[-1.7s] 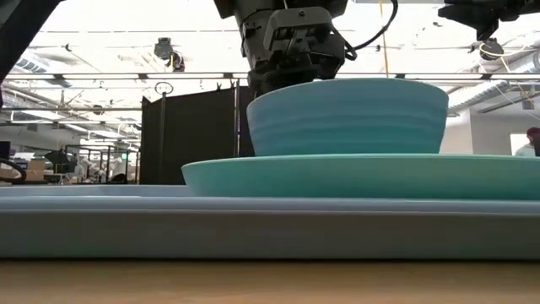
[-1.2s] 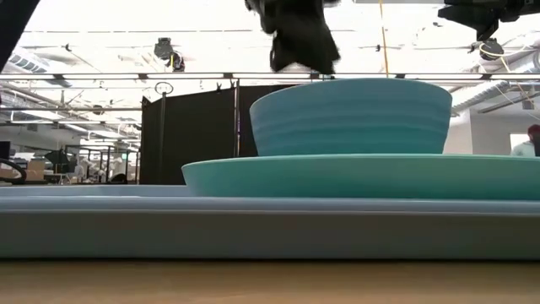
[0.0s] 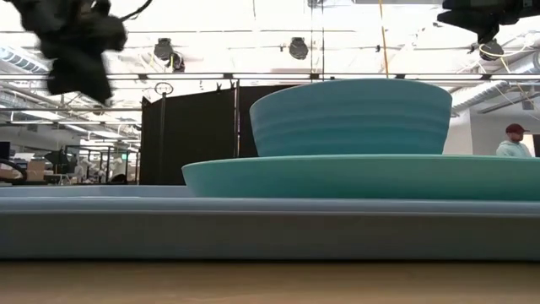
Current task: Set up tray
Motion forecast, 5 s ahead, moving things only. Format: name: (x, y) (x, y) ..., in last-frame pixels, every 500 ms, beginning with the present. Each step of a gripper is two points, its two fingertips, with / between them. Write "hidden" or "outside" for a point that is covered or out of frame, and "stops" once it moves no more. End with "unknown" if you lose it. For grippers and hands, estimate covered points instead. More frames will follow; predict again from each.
robot's left gripper: (112, 107)/(117, 96) (70, 109)/(78, 101) (82, 95)/(88, 86) (92, 85)/(94, 75) (95, 78)/(96, 68) (46, 105)/(55, 93) outside outside outside outside outside
robot's right gripper: (448, 4)/(444, 16) outside/(456, 2) (447, 8)/(441, 20) (442, 47)/(432, 57) (420, 77)/(417, 83) (415, 83)/(414, 89) stops

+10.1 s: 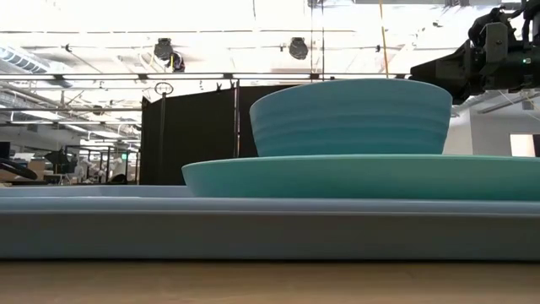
yellow cloth napkin: hidden hidden hidden hidden hidden (99, 110) (160, 112) (203, 121) (155, 159) (96, 179) (88, 180)
robot's left gripper: outside outside outside outside outside (77, 59)/(78, 59) (182, 38)/(182, 38) (190, 74)/(190, 74) (144, 132)/(144, 132) outside outside

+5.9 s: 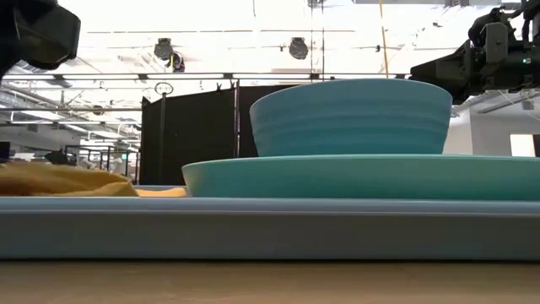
robot's left gripper: outside (87, 81)/(108, 25) (148, 48)/(163, 33) (170, 79)/(168, 61) (174, 84)/(168, 66) (171, 100)/(169, 86) (167, 112)/(166, 101) stops
robot's right gripper: (415, 83)/(414, 90) (415, 83)/(414, 90) (415, 83)/(414, 90) (415, 82)/(414, 88) (425, 35)/(418, 52) (439, 97)/(445, 118) outside outside outside outside outside

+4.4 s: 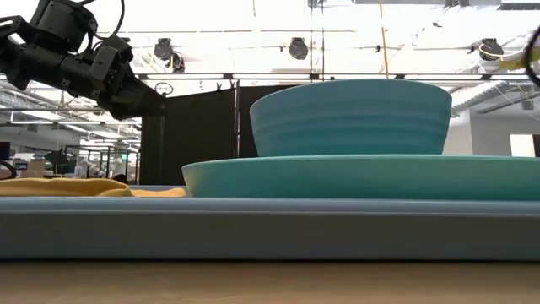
robot's right gripper: outside outside outside outside outside outside (535, 230)/outside (484, 206)/(484, 206) (448, 165)/(448, 165) (430, 115)/(430, 115) (441, 129)/(441, 129)

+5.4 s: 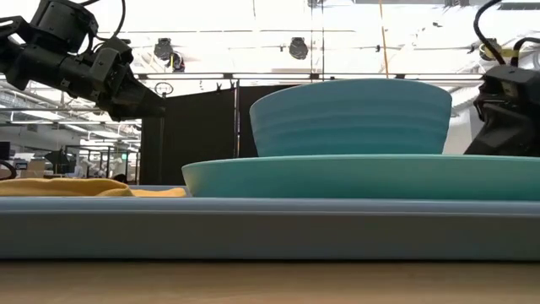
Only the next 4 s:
orange plastic utensil: hidden hidden hidden hidden hidden (424, 28) (391, 28) (330, 29) (268, 30)
robot's left gripper: (166, 115)/(167, 103) (166, 115)/(167, 103) (166, 114)/(167, 104) (166, 114)/(167, 104) (166, 115)/(167, 104) (166, 115)/(167, 104) (175, 78)/(173, 54) (193, 41)/(183, 8) (233, 37)/(225, 1)
robot's right gripper: (464, 170)/(471, 182) (447, 181)/(460, 193) (439, 193)/(452, 204) (443, 200)/(445, 202) (418, 166)/(418, 166) (399, 93)/(399, 93) (332, 20)/(332, 20) (251, 10)/(251, 10) outside

